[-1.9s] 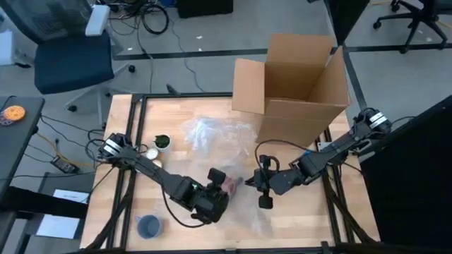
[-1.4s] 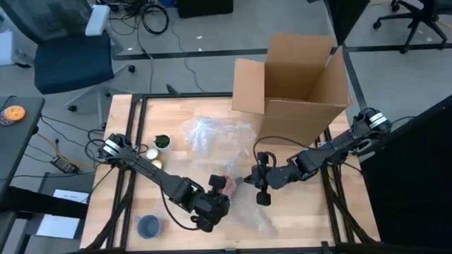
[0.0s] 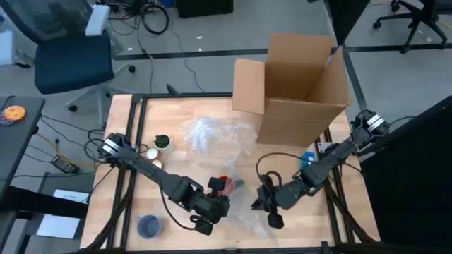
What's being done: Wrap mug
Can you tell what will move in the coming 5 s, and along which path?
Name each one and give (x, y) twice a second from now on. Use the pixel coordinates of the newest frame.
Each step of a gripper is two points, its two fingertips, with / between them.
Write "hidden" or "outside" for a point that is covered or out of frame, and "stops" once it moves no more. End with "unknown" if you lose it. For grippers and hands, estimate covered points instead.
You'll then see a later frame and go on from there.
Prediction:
clear bubble wrap sheet: (239, 200) (238, 200) (235, 200) (234, 200) (236, 201) (233, 198) (229, 195) (228, 194) (227, 192) stops
left gripper: (225, 195)/(227, 197) (224, 195)/(226, 197) (222, 195)/(225, 197) (222, 195)/(225, 197) (221, 193)/(223, 195) (221, 193)/(224, 195) (222, 193)/(224, 195) (221, 193)/(224, 196) (217, 194)/(222, 201) (210, 198)/(215, 206) (213, 205)/(212, 214)
right gripper: (251, 206)/(251, 209) (258, 202)/(261, 210) (253, 202)/(256, 207) (251, 202)/(254, 205) (251, 203)/(252, 205) (245, 204)/(246, 206) (239, 205)/(240, 207) (236, 202)/(236, 204) (235, 200)/(235, 202) (232, 197)/(233, 199) (232, 196)/(233, 198)

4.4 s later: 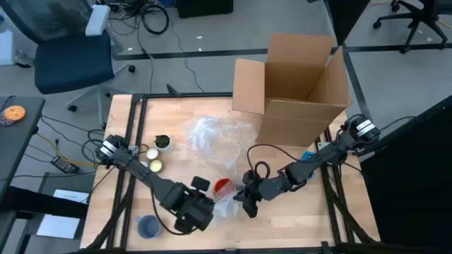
clear bubble wrap sheet: (225, 190) (225, 190) (225, 190) (225, 189) (225, 188) (225, 186) (225, 183) stops
left gripper: (209, 197)/(216, 205) (212, 203)/(213, 212) (218, 209)/(214, 218) (225, 203)/(222, 211) (227, 198)/(225, 202) (225, 194)/(225, 196) (223, 188)/(224, 191) (224, 187)/(225, 189) stops
right gripper: (232, 198)/(233, 199) (232, 197)/(233, 199) (232, 196)/(232, 198) (232, 196)/(232, 198) (231, 196)/(232, 199) (230, 195)/(231, 200) (230, 196)/(230, 205) (230, 199)/(231, 208) (228, 194)/(229, 202) (226, 189)/(228, 195) (225, 188)/(226, 192)

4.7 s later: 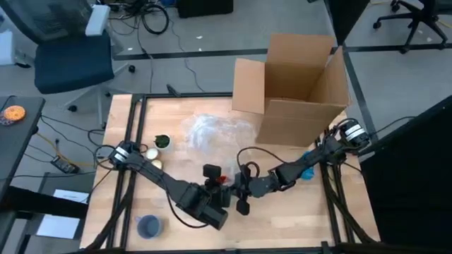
red mug: (222, 186) (222, 185) (221, 184) (221, 183) (221, 183) (222, 183) hidden hidden hidden (232, 184) hidden
left gripper: (223, 184)/(225, 186) (220, 185)/(224, 189) (216, 184)/(221, 194) (217, 188)/(219, 198) (218, 193)/(218, 201) (222, 182)/(229, 191) (228, 179)/(233, 186) (229, 178)/(233, 185) (229, 180)/(231, 185) (229, 183)/(229, 186) (233, 183)/(232, 189)
right gripper: (225, 187)/(227, 193) (225, 188)/(226, 191) (223, 187)/(224, 189) (223, 187)/(224, 189) (223, 186)/(224, 188) (224, 186)/(224, 188) (226, 184)/(226, 187) (227, 183)/(228, 185) (230, 183)/(230, 185) (232, 183)/(233, 185) (235, 183)/(236, 185)

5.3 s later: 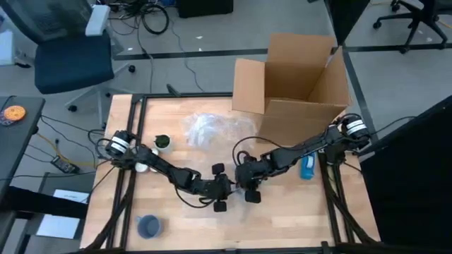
left gripper: (235, 183)/(234, 190) (235, 183)/(234, 190) (235, 182)/(234, 190) (234, 182)/(234, 190) (234, 182)/(234, 190) (234, 182)/(234, 190) (226, 182)/(224, 192) (217, 183)/(215, 193) (204, 181)/(199, 193) (200, 169)/(199, 182) (207, 160)/(205, 172)

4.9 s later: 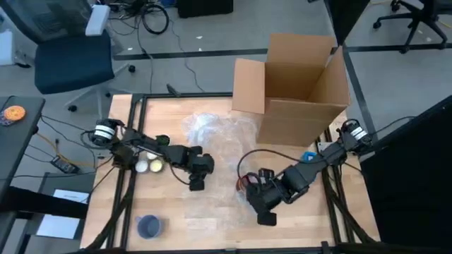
red mug: (246, 185) (246, 184) (245, 184) (244, 183) (244, 183) (244, 183) (244, 184) (239, 183) (232, 179) stops
clear bubble wrap sheet: (220, 188) (220, 188) (219, 188) (219, 188) (219, 189) (224, 191) (228, 195) (227, 198) (227, 199) (230, 201) (233, 201)
left gripper: (208, 160)/(206, 173) (203, 159)/(200, 168) (197, 159)/(195, 164) (194, 159)/(193, 162) (203, 168)/(202, 170) (212, 183)/(211, 185) (211, 203)/(210, 205) (209, 208)/(208, 210) (214, 206)/(213, 208) (229, 202)/(228, 204) (244, 196)/(243, 198)
right gripper: (244, 181)/(242, 190) (246, 182)/(244, 192) (249, 183)/(246, 193) (251, 184)/(247, 194) (252, 184)/(247, 194) (253, 182)/(250, 192) (255, 183)/(252, 190) (247, 175)/(245, 183) (240, 168)/(239, 176) (244, 167)/(242, 177) (256, 173)/(254, 185)

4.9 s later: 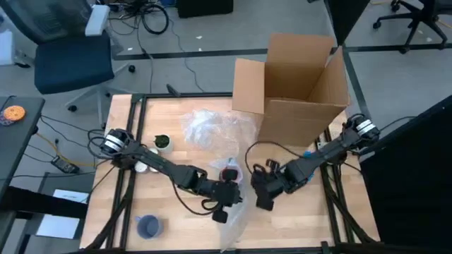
clear bubble wrap sheet: (232, 201) (237, 200) (238, 199) (238, 198) (238, 198) (239, 198) (236, 196) (234, 191) (233, 185) (235, 182) (238, 181)
left gripper: (242, 199)/(242, 201) (251, 185)/(251, 187) (254, 184)/(253, 186) (254, 186)/(254, 188) (253, 183)/(252, 188) (252, 180)/(250, 189) (234, 178)/(231, 190) (214, 176)/(211, 190) (201, 172)/(201, 184) (206, 164)/(209, 176) (217, 160)/(219, 172)
right gripper: (254, 172)/(251, 183) (265, 179)/(262, 191) (256, 182)/(254, 193) (255, 182)/(254, 193) (255, 182)/(254, 193) (254, 183)/(254, 193) (251, 183)/(251, 191) (236, 175)/(237, 182) (225, 165)/(228, 172) (225, 161)/(227, 167) (224, 160)/(227, 166)

